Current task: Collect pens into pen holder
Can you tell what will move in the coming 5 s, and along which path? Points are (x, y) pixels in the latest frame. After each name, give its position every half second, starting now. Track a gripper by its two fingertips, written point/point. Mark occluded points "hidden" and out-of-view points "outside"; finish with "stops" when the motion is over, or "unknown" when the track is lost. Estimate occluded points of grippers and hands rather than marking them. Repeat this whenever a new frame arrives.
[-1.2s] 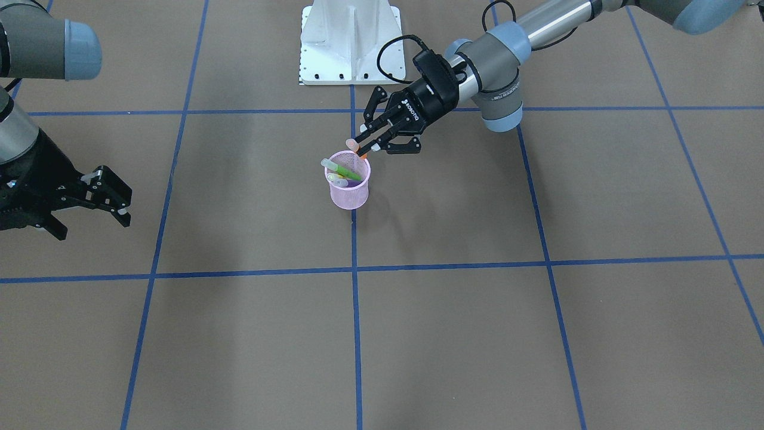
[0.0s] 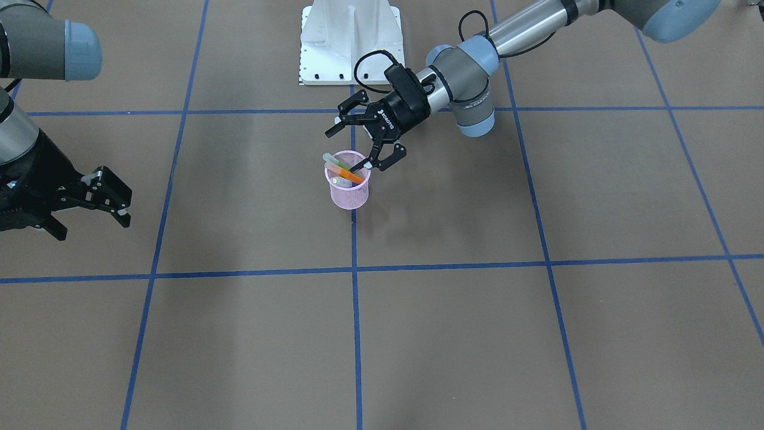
robot's left gripper: (350, 171)/(328, 138) (395, 202)/(368, 167) (514, 244)/(482, 211) (659, 240)/(620, 210) outside/(732, 210) outside outside outside outside stops
robot's right gripper: (127, 224)/(68, 236) (101, 229)/(39, 243) (6, 224)/outside outside outside outside outside outside outside outside outside

